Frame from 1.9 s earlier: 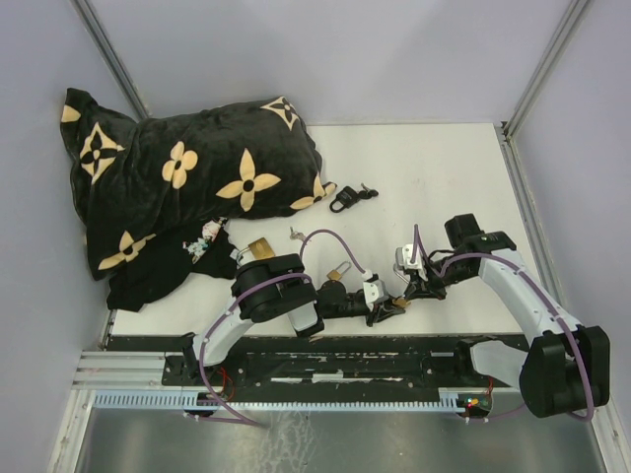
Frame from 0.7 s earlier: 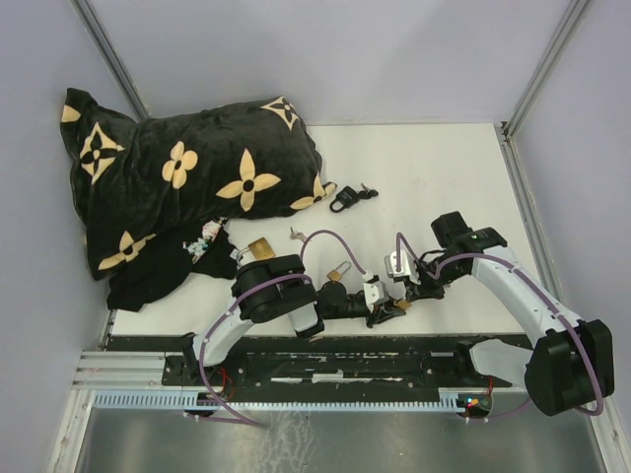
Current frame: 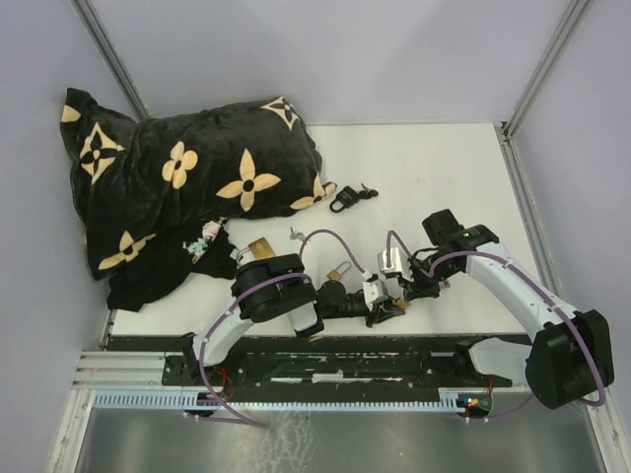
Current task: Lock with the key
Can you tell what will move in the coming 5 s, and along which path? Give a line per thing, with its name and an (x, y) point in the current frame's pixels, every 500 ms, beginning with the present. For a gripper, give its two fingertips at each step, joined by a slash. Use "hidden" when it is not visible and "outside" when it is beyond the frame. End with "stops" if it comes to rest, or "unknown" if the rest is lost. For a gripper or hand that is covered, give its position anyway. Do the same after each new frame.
small brass padlock with short shackle: (400, 305) (399, 303) (399, 302) (398, 300) (394, 279) (395, 234) (402, 210) (404, 201) (402, 207) (402, 208) (404, 215)
robot's left gripper: (404, 306)/(405, 311) (403, 306)/(404, 311) (403, 306)/(404, 311) (401, 308)/(402, 313) (397, 291)/(399, 295) (398, 247)/(401, 248) (403, 221)/(407, 222) (404, 214)/(408, 214) (401, 221)/(405, 221) (400, 221)/(404, 222) (395, 219)/(407, 221)
robot's right gripper: (405, 299)/(405, 299) (404, 300)/(404, 300) (403, 307)/(401, 299) (411, 294)/(415, 261) (413, 273)/(426, 241) (426, 246)/(452, 224) (428, 245)/(455, 226) stops

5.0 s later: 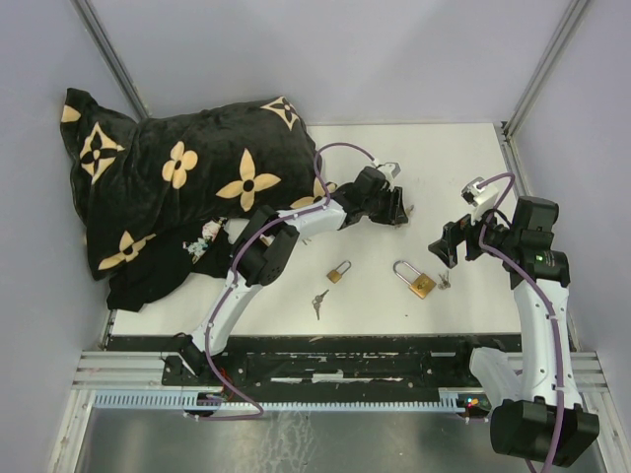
robot's left gripper: (395, 219)/(407, 221) (381, 206)/(404, 213) (368, 194)/(395, 204) (341, 204)/(366, 218) (300, 202)/(324, 225) (275, 198)/(298, 225) (269, 206)/(292, 232) (308, 217)/(329, 237) (364, 235)/(378, 249) (396, 220)/(406, 228) (394, 223)/(402, 228)
robot's right gripper: (430, 245)/(457, 227) (431, 246)/(458, 227) (433, 245)/(461, 226) (434, 245)/(462, 226) (444, 228)/(476, 207) (455, 209)/(497, 186) (457, 215)/(501, 196) (450, 213)/(487, 200) (435, 233)/(446, 207) (433, 229)/(447, 207) (433, 225)/(449, 204)

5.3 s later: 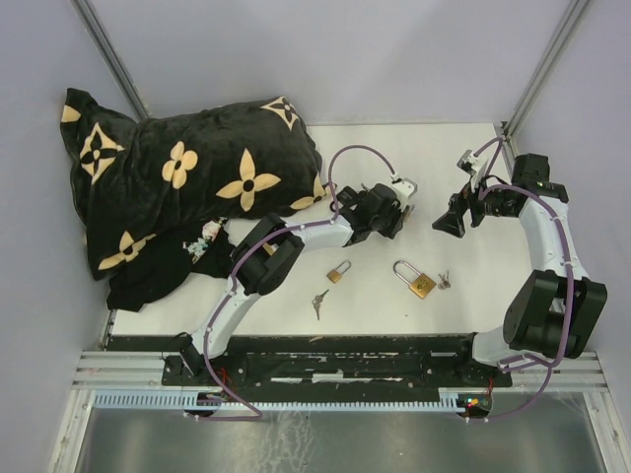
small brass padlock with short shackle: (404, 216) (405, 232) (407, 249) (416, 248) (425, 241) (434, 232) (435, 224) (429, 219) (423, 216) stops
single small silver key: hidden hidden hidden hidden hidden (407, 228) (427, 246) stops
robot's left gripper: (396, 224)/(401, 227) (395, 234)/(395, 234) (395, 254)/(395, 254) (404, 254)/(404, 254) (401, 248)/(401, 248) (404, 230)/(404, 230) (401, 225)/(408, 229) (337, 200)/(348, 201) (326, 203)/(337, 200) (327, 202)/(333, 200) (330, 208)/(337, 207)
robot's right gripper: (434, 225)/(450, 204) (438, 233)/(450, 208) (428, 263)/(421, 232) (416, 258)/(412, 242) (423, 247)/(422, 243) (436, 236)/(437, 232) (435, 229)/(439, 226) (433, 222)/(443, 217) (427, 207)/(437, 200) (413, 203)/(423, 193) (410, 207)/(420, 198)

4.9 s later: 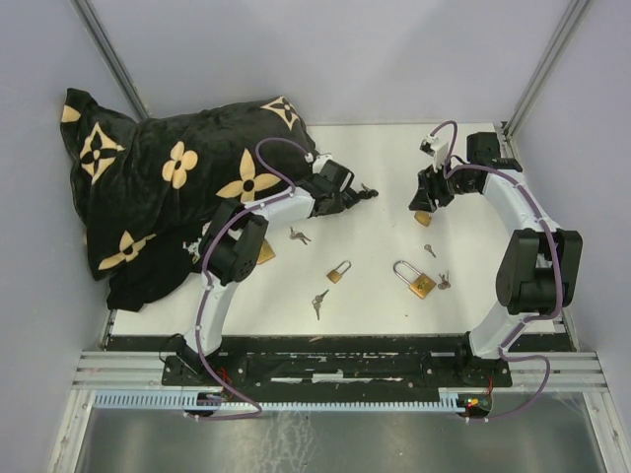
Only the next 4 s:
black padlock: (344, 199) (345, 208) (346, 216) (350, 210) stops
robot's left gripper: (329, 209)/(336, 207) (335, 207)/(335, 207) (329, 212)/(330, 212) (331, 203)/(342, 204) (297, 172)/(326, 179) (259, 172)/(288, 186) (253, 187)/(281, 203) stops
robot's right gripper: (410, 207)/(421, 198) (400, 209)/(410, 200) (370, 210)/(380, 202) (376, 208)/(388, 198) (427, 206)/(457, 184) (454, 183)/(497, 169) (458, 186)/(502, 173) stops

